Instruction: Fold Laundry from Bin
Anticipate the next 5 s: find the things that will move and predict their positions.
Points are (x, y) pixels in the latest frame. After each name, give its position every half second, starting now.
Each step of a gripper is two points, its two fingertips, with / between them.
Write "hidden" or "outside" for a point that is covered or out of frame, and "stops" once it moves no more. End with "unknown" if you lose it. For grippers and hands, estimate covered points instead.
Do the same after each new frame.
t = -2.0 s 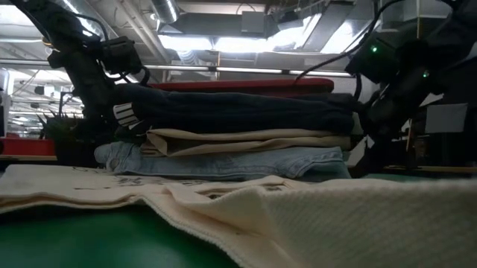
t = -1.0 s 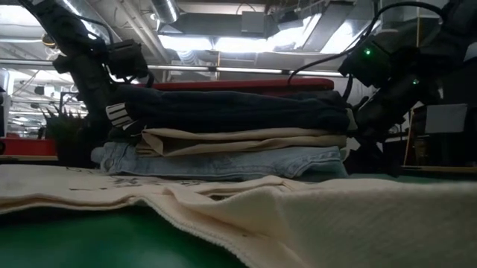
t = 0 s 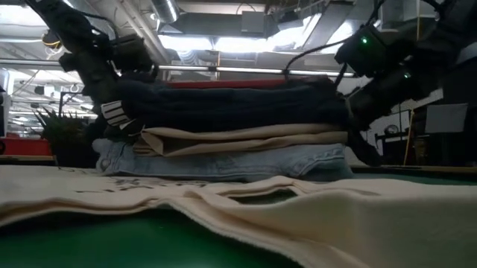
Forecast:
folded dark navy pants: (227, 106) (221, 104) (228, 105) (230, 106) (231, 106) (232, 105) (233, 105) (235, 104) (239, 101) (241, 100) (243, 100)
folded khaki pants: (240, 140) (236, 139) (242, 140) (244, 140) (245, 140) (246, 140) (246, 140) (248, 139) (249, 138) (251, 137) (253, 137)
folded light blue jeans: (223, 162) (221, 159) (225, 160) (225, 161) (225, 162) (225, 162) (226, 162) (228, 161) (232, 159) (235, 159) (237, 159)
cream printed canvas tote bag: (199, 199) (195, 199) (199, 201) (202, 203) (202, 203) (203, 203) (204, 203) (205, 203) (205, 203) (208, 204) (211, 206)
left gripper: (122, 160)/(143, 138) (127, 151)/(148, 127) (120, 152)/(142, 129) (103, 157)/(130, 139) (91, 161)/(121, 147) (86, 163)/(118, 150) (82, 165)/(115, 154) (91, 163)/(122, 149) (110, 159)/(136, 138) (118, 158)/(142, 133) (119, 158)/(143, 131)
right gripper: (317, 155)/(307, 125) (309, 147)/(300, 118) (322, 155)/(311, 127) (326, 159)/(316, 130) (327, 159)/(316, 130) (328, 159)/(317, 131) (328, 159)/(318, 131) (329, 159)/(319, 131) (330, 159)/(319, 132) stops

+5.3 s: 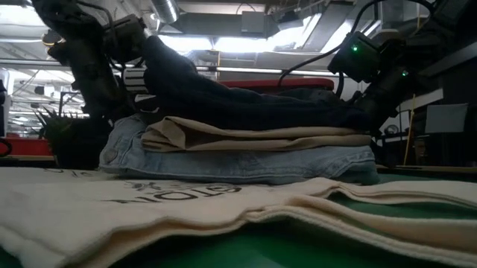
folded dark navy pants: (244, 100) (243, 100) (250, 100) (253, 99) (255, 98) (255, 98) (252, 100) (252, 99) (254, 97) (257, 92) (258, 93)
folded khaki pants: (255, 137) (255, 137) (262, 138) (264, 137) (267, 135) (266, 135) (262, 136) (263, 135) (264, 134) (267, 132) (267, 132)
folded light blue jeans: (238, 159) (238, 159) (247, 160) (250, 159) (253, 158) (253, 158) (250, 158) (251, 158) (254, 159) (259, 159) (259, 158)
cream printed canvas tote bag: (213, 208) (213, 208) (220, 208) (223, 208) (227, 207) (226, 204) (219, 201) (215, 204) (206, 205) (194, 205) (194, 205)
left gripper: (119, 158)/(143, 130) (119, 161)/(143, 132) (128, 163)/(151, 134) (135, 160)/(157, 130) (143, 156)/(164, 127) (148, 155)/(168, 126) (148, 156)/(169, 127) (145, 154)/(165, 125) stops
right gripper: (334, 160)/(323, 133) (334, 160)/(323, 133) (336, 160)/(326, 134) (337, 160)/(327, 134) (338, 160)/(327, 135) (338, 160)/(327, 135) (338, 160)/(328, 134) (347, 160)/(337, 134) (362, 160)/(351, 133) (374, 158)/(362, 132) (374, 159)/(363, 133)

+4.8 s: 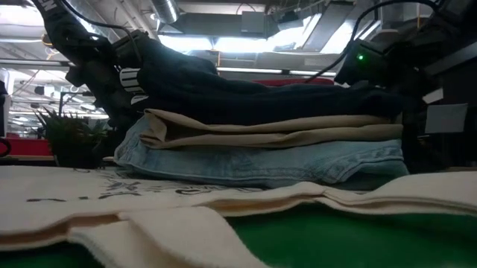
folded dark navy pants: (259, 92) (255, 93) (257, 90) (260, 81) (255, 84) (248, 89) (242, 94) (242, 96) (245, 96) (248, 95) (251, 92)
folded khaki pants: (269, 132) (264, 132) (266, 130) (269, 125) (266, 128) (261, 132) (257, 135) (260, 137) (263, 139) (267, 140) (270, 139)
folded light blue jeans: (261, 159) (255, 158) (255, 157) (262, 150) (259, 152) (254, 156) (250, 160) (250, 161) (253, 163) (256, 164) (259, 162)
cream printed canvas tote bag: (193, 205) (196, 205) (199, 206) (198, 206) (196, 207) (195, 209) (195, 210) (198, 212) (204, 215) (209, 218) (213, 220)
left gripper: (144, 154)/(165, 125) (144, 154)/(165, 125) (158, 144)/(176, 115) (184, 112)/(198, 85) (174, 118)/(189, 90) (157, 129)/(174, 102) (139, 141)/(159, 115) (126, 148)/(149, 121) (126, 148)/(148, 122) (128, 148)/(148, 124) (135, 145)/(150, 122)
right gripper: (380, 160)/(368, 134) (362, 158)/(351, 131) (358, 158)/(348, 131) (358, 158)/(347, 131) (352, 151)/(343, 128) (346, 143)/(339, 124) (341, 138)/(336, 122) stops

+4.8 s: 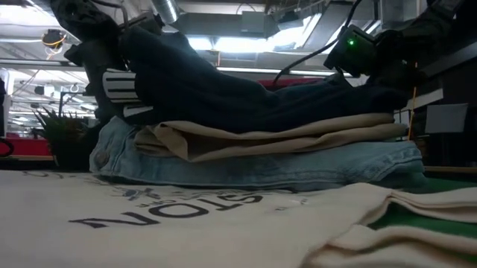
folded dark navy pants: (250, 94) (253, 90) (244, 76) (236, 53) (235, 32) (235, 12) (235, 0) hidden hidden (196, 13) (195, 18)
folded khaki pants: (268, 139) (271, 138) (261, 121) (245, 101) (235, 68) (225, 33) (216, 6) hidden hidden (209, 30) (210, 35)
folded light blue jeans: (257, 164) (261, 161) (262, 145) (252, 127) (242, 97) (232, 65) (220, 35) (213, 19) (219, 30) (223, 42) (225, 47)
cream printed canvas tote bag: (211, 220) (215, 221) (205, 203) stops
left gripper: (130, 147)/(149, 123) (140, 141)/(152, 121) (145, 122)/(152, 109) (148, 98)/(155, 85) (157, 81)/(162, 68) (166, 65)/(171, 52) (172, 47)/(177, 34) (177, 32)/(182, 20) (185, 34)/(190, 22) (193, 40)/(199, 28) (202, 47)/(207, 35)
right gripper: (343, 138)/(338, 124) (343, 138)/(338, 124) (332, 119)/(326, 106) (316, 97)/(311, 85) (299, 77)/(295, 65) (282, 58)/(278, 46) (266, 36)/(262, 24) (255, 20)/(252, 9) (253, 27)/(250, 15) (251, 35)/(248, 24) (250, 42)/(247, 32)

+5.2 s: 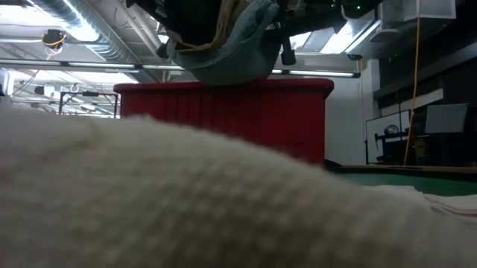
folded dark navy pants: (195, 16) (207, 22) (222, 39) (233, 77) hidden hidden hidden hidden hidden hidden hidden
folded khaki pants: (210, 31) (218, 39) (233, 55) hidden hidden hidden hidden hidden hidden hidden hidden
folded light blue jeans: (225, 45) (225, 52) (233, 69) hidden hidden hidden hidden hidden hidden hidden hidden
left gripper: (203, 47)/(209, 36) (206, 52)/(211, 42) (210, 74)/(215, 64) (209, 98)/(215, 89) (201, 116)/(208, 107) (195, 119)/(203, 110) (193, 121)/(206, 108) (189, 120)/(206, 105) (192, 108)/(209, 95) (211, 91)/(222, 81) (229, 77)/(235, 69)
right gripper: (250, 43)/(247, 33) (250, 48)/(247, 39) (254, 65)/(251, 57) (257, 96)/(254, 87) (261, 113)/(257, 104) (262, 115)/(259, 106) (265, 117)/(257, 103) (266, 118)/(256, 101) (265, 111)/(256, 95) (260, 94)/(259, 83) (254, 71)/(259, 66)

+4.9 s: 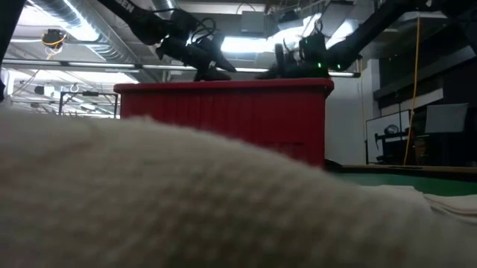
left gripper: (232, 79)/(237, 71) (220, 69)/(225, 60) (218, 72)/(222, 65) (219, 76)/(224, 69) (220, 76)/(225, 69) (220, 76)/(226, 70) (221, 77)/(227, 70) (221, 77)/(227, 70) (221, 77)/(227, 70) (221, 80)/(226, 75) (221, 97)/(230, 93)
right gripper: (255, 77)/(262, 73) (248, 45)/(247, 37) (253, 83)/(264, 86) (253, 97)/(265, 100) (251, 99)/(264, 102) (249, 101)/(262, 104) (247, 102)/(261, 106) (247, 103)/(259, 107) (246, 104)/(258, 108) (235, 97)/(246, 101) (235, 97)/(246, 101)

